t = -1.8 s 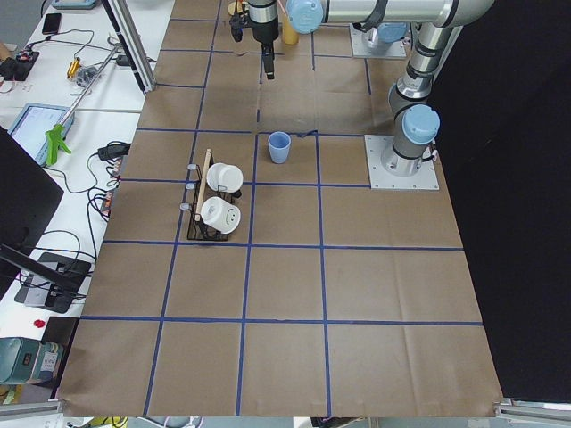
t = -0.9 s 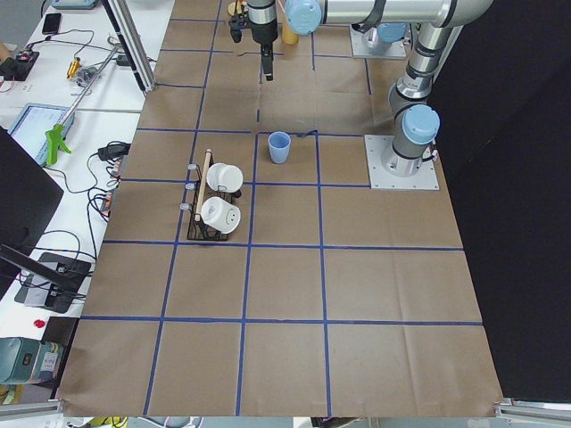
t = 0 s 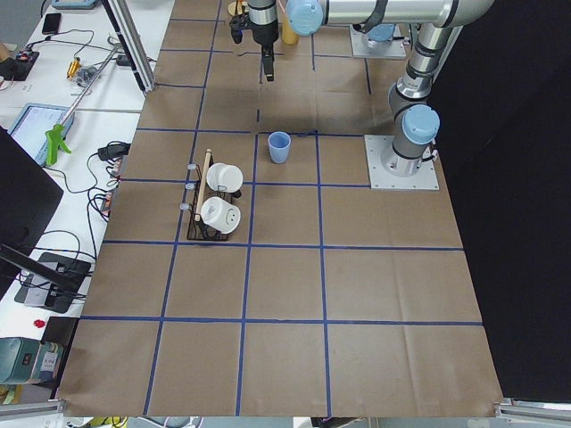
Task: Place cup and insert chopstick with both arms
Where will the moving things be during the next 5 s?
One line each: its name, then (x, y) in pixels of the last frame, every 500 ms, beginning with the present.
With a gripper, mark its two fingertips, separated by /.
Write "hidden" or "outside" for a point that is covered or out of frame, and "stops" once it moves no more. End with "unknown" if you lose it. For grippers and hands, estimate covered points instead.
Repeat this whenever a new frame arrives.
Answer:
light blue cup: (279, 147) (279, 147) (279, 147) (279, 147) (279, 147) (280, 147) (281, 147) (277, 134) (269, 112) (263, 84) (261, 78)
right gripper: (270, 81)/(269, 76) (270, 85)/(269, 80) (272, 95)/(270, 89) (276, 109)/(274, 104) (283, 128)/(281, 122) (286, 139)/(285, 134) (285, 140)/(283, 136) (278, 126)/(278, 123) (270, 104)/(269, 102) (262, 75)/(261, 73) (260, 69)/(260, 66)

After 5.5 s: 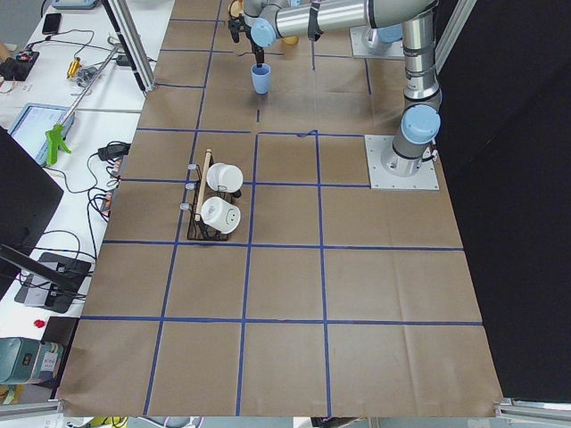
right gripper: (260, 69)/(260, 65) (262, 69)/(262, 65) (264, 69)/(264, 65) (270, 71)/(269, 66) (275, 73)/(274, 68) stops

